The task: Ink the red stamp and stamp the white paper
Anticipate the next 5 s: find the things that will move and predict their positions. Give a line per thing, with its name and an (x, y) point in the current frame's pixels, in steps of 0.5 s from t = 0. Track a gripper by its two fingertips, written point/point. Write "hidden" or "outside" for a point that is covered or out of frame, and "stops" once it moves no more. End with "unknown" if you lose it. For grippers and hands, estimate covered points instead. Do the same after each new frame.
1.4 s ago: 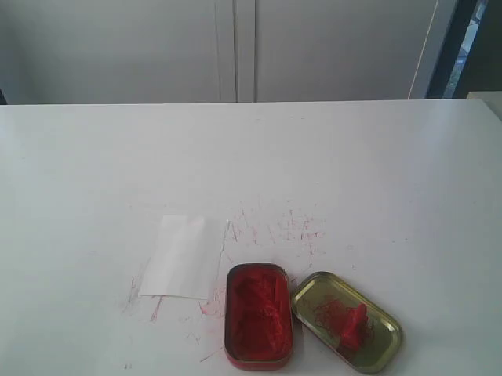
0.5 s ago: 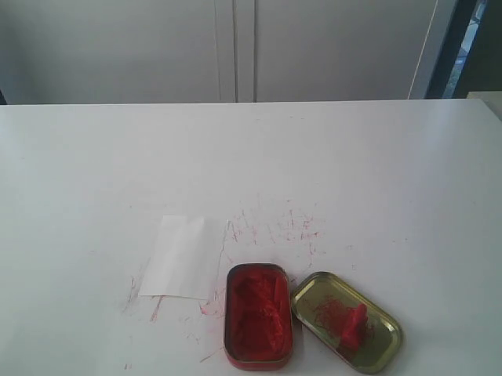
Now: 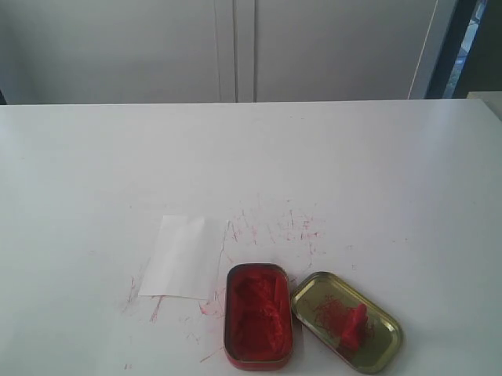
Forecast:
robot's right gripper: outside outside outside outside outside outside outside outside outside outside (441, 305)/(441, 305)

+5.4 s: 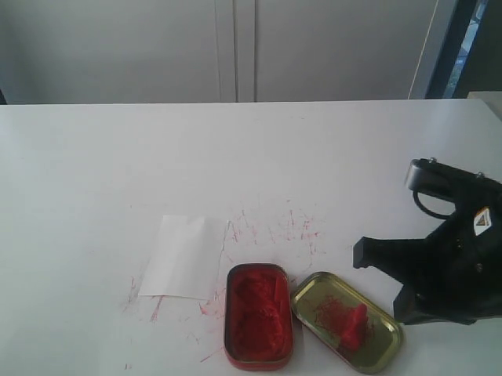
red stamp: (354, 327) (354, 327) (354, 327) (354, 327) (354, 327) (354, 327) (353, 328) (352, 329) (355, 317) (362, 300) (351, 296)
robot's right gripper: (398, 320)/(399, 320) (380, 305)/(380, 305) (381, 308)/(381, 308) (359, 312)/(371, 319) (349, 305)/(376, 321) (341, 313)/(366, 329) (344, 320)/(369, 336) (354, 327)/(365, 334) (353, 320)/(364, 326) (365, 292)/(377, 296) (361, 300)/(373, 298)

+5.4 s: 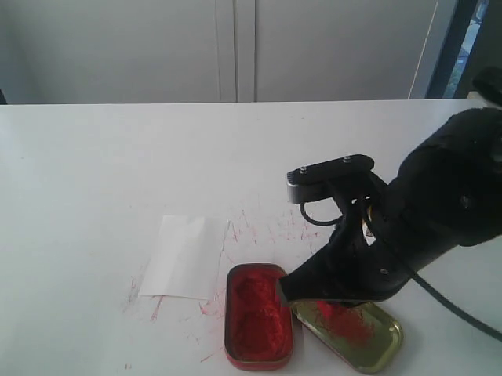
red stamp: (331, 299) (299, 288) (275, 289) (265, 286) (266, 284) (267, 288) (267, 288) (267, 290) (267, 290) (274, 296) (277, 301)
red ink pad tin: (259, 316) (259, 316) (259, 316) (259, 316) (259, 316) (259, 316) (259, 316) (259, 316) (259, 316) (265, 323) (268, 327)
robot's right gripper: (329, 301)/(339, 297) (311, 287)/(322, 283) (255, 292)/(265, 288) (264, 285)/(274, 282) (268, 285)/(278, 282) (267, 291)/(277, 288) (271, 298)/(280, 295) (274, 306)/(283, 303) (274, 305)/(283, 302) (274, 304)/(283, 301) (280, 305)/(290, 303)

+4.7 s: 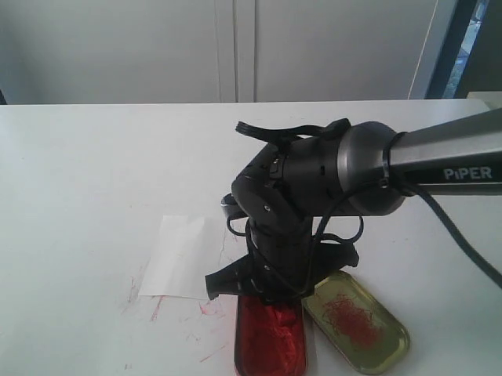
red stamp: (279, 303) (276, 299) (274, 294) (271, 290) (271, 287) (267, 276) (268, 276) (270, 278) (266, 277) (266, 278) (264, 271)
red ink pad tin: (271, 330) (266, 325) (263, 322) (260, 318) (261, 315) (255, 304) (256, 304) (258, 305) stops
robot's right gripper: (280, 309)/(290, 307) (274, 298)/(284, 295) (271, 291)/(281, 288) (268, 285)/(277, 283) (269, 282)/(279, 280) (262, 271)/(272, 269) (264, 267)/(273, 264) (265, 272)/(275, 270) (265, 278)/(274, 275) (261, 272)/(271, 270) (259, 269)/(269, 266)

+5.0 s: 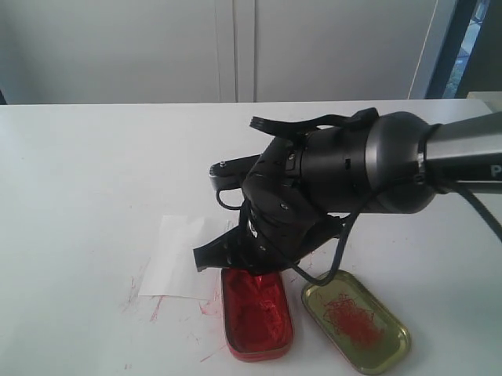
red stamp: (264, 272) (262, 257) (230, 237) (190, 228) (185, 242) (194, 254) stops
robot's right gripper: (259, 269)/(269, 266) (260, 261)/(270, 259) (230, 226)/(239, 223) (184, 229)/(193, 225) (180, 242)/(188, 238) (189, 255)/(196, 250) (193, 263)/(200, 258) stops

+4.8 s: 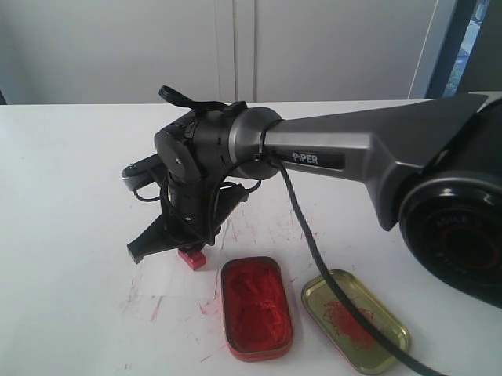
red stamp: (193, 254) (195, 252) (197, 250) (199, 249) (202, 248) (199, 235) (183, 256) (185, 237) (231, 221) (264, 217) (286, 223)
white paper: (183, 257) (186, 257) (188, 256) (192, 260) (196, 265) stops
robot's right gripper: (194, 263)/(201, 258) (191, 257)/(198, 253) (192, 251)/(200, 246) (200, 262)/(207, 257) (197, 249)/(205, 244) (195, 237)/(203, 232) (166, 263)/(175, 260) (179, 237)/(188, 237) (220, 215)/(227, 218) (272, 207)/(278, 210) (275, 221)/(280, 225)

